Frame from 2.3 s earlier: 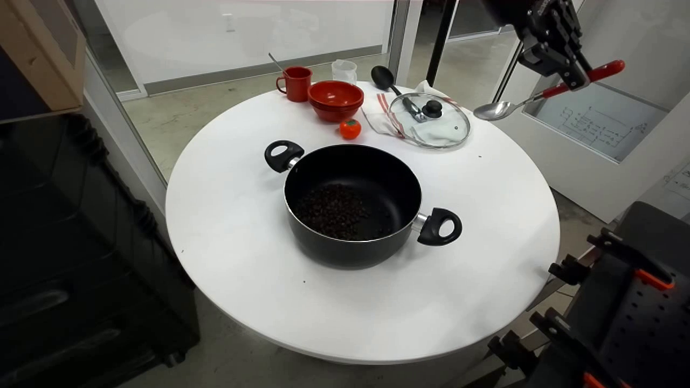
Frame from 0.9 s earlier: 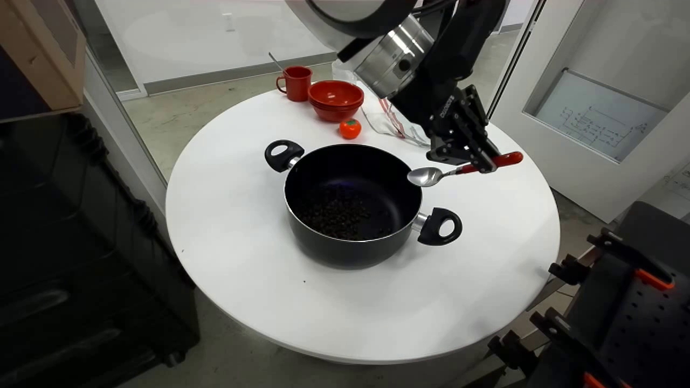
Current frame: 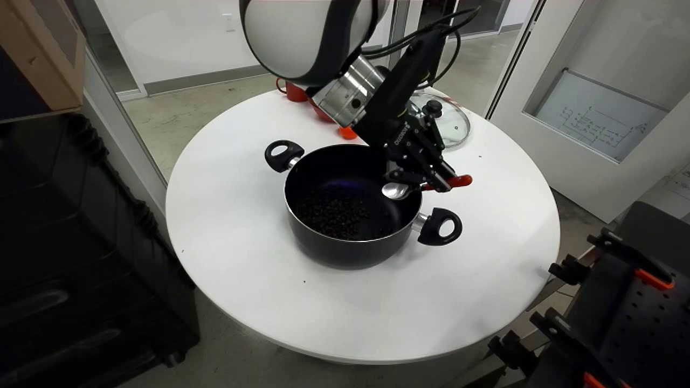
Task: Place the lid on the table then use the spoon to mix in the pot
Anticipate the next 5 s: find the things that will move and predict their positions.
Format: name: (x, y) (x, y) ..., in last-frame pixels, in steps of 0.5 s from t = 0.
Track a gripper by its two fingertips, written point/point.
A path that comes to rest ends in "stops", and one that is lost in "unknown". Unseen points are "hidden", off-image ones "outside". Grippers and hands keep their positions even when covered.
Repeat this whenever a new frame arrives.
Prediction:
metal spoon with red handle: (426, 186) (403, 207) (395, 203) (403, 200) (401, 204) (396, 206) (381, 198) (361, 191) (362, 176) (362, 161) (370, 147)
gripper: (453, 180)/(448, 189) (427, 203)/(423, 212) (418, 199)/(413, 207) (426, 192)/(422, 201) (428, 197)/(424, 206) (422, 196)/(420, 205) (402, 189)/(401, 197) (383, 183)/(380, 189) (371, 163)/(368, 167) (379, 153)/(376, 157) (402, 145)/(400, 149)

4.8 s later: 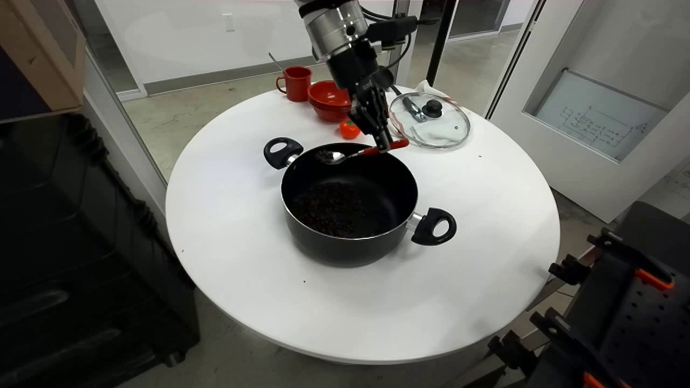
metal spoon with red handle: (362, 152) (382, 139) (402, 126) (371, 105) (339, 84) (338, 73) (341, 65) (344, 57) (341, 59) (339, 61) (340, 68)
gripper: (390, 147)/(388, 151) (423, 143)/(421, 147) (432, 120)/(430, 124) (416, 94)/(414, 97) (368, 81)/(363, 84) (346, 79)/(340, 82) (352, 63)/(345, 65) (363, 62)/(356, 63) (360, 63)/(353, 65) (357, 65)/(350, 66) (359, 69)/(353, 71)

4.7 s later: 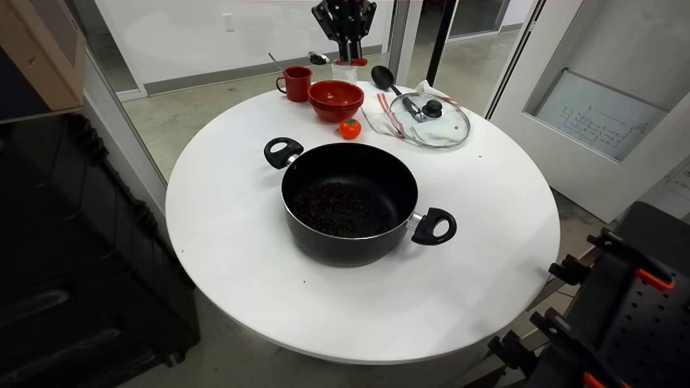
metal spoon with red handle: (337, 61) (341, 74) (364, 80) (389, 84) (402, 117) (413, 157) (424, 196) (436, 219) (421, 200) (400, 159) (401, 123)
black two-handled pot with beans: (350, 202) (350, 202) (350, 202) (350, 202) (351, 202) (352, 202) (352, 203) (367, 211) (373, 214) stops
gripper: (358, 65)/(351, 66) (364, 75)/(358, 76) (390, 77)/(386, 79) (417, 74)/(415, 76) (445, 82)/(446, 85) (469, 110)/(473, 114) (458, 172)/(464, 178) (473, 211)/(479, 220) (460, 197)/(463, 206) (425, 150)/(427, 159) (430, 112)/(432, 121)

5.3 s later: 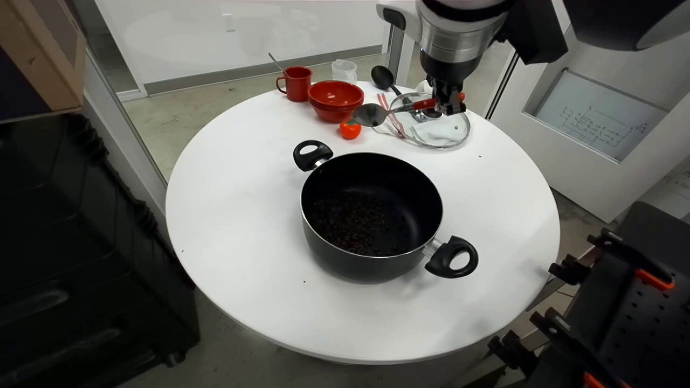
metal spoon with red handle: (409, 107) (420, 113) (431, 95) (449, 77) (448, 86) (445, 102) (431, 126) (427, 120) (441, 105) (455, 82) (477, 95)
gripper: (434, 97)/(437, 106) (455, 118)/(455, 126) (454, 86)/(450, 93) (485, 78)/(479, 84) (479, 77)/(475, 84) (484, 98)/(484, 107) (469, 120)/(472, 130) (442, 107)/(444, 117) (470, 104)/(469, 113) (483, 75)/(478, 82) (510, 92)/(506, 98)

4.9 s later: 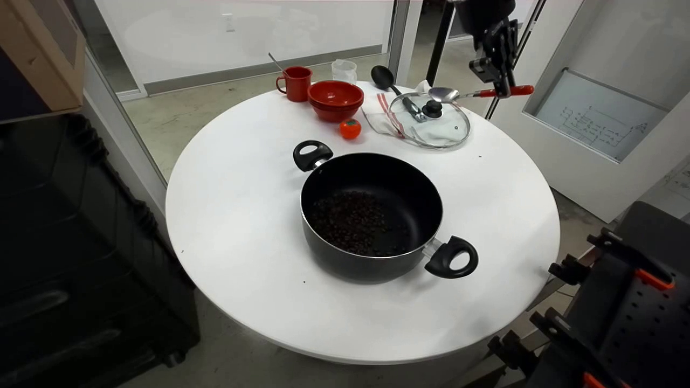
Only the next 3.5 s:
metal spoon with red handle: (481, 94) (448, 101) (413, 110) (405, 125) (422, 139) (428, 158) (428, 165) (428, 165)
gripper: (509, 89)/(505, 95) (483, 98)/(482, 102) (430, 109)/(427, 112) (427, 129)/(425, 133) (447, 137)/(445, 141) (451, 163)/(449, 167) (453, 168)/(449, 179) (443, 125)/(430, 145)

